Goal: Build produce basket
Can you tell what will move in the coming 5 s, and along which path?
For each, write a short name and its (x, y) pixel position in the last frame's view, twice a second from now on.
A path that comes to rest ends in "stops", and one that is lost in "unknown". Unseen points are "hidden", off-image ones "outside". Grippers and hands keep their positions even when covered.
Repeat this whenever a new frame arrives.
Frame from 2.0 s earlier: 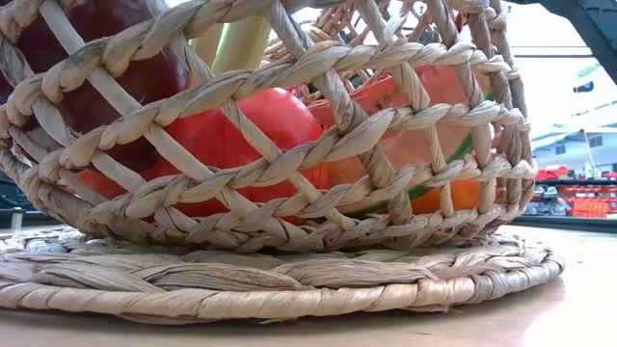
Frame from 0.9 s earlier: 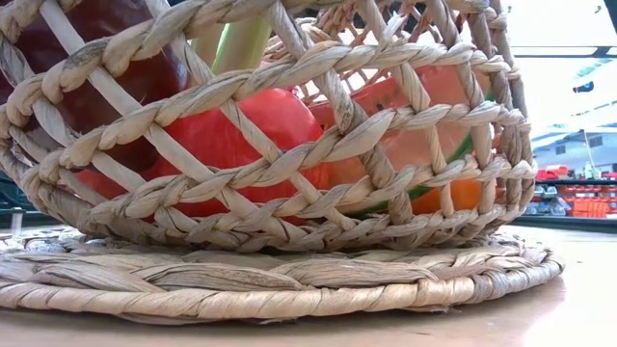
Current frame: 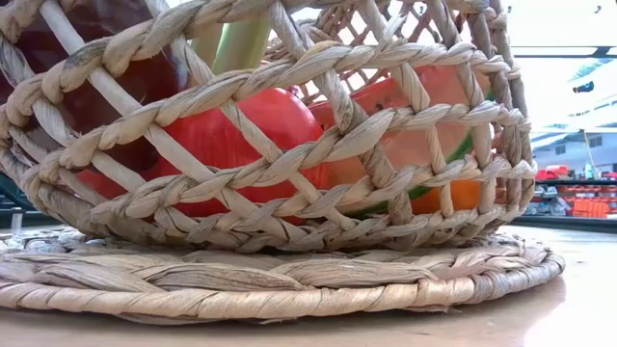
woven basket: (256, 111) (256, 111) (256, 111) (256, 111) (256, 111) (265, 115) stops

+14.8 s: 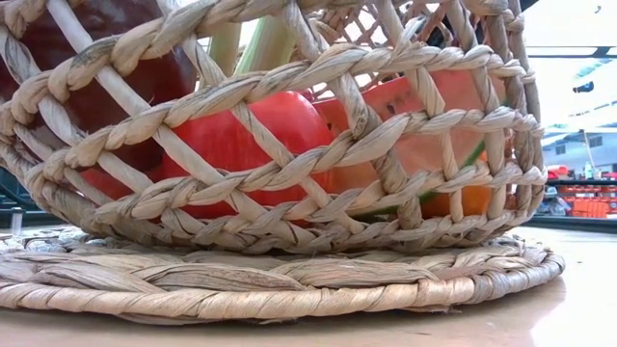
yellow bell pepper: hidden hidden hidden hidden (302, 21) (325, 10) (334, 6) (337, 5) (334, 5) (334, 25) (349, 73)

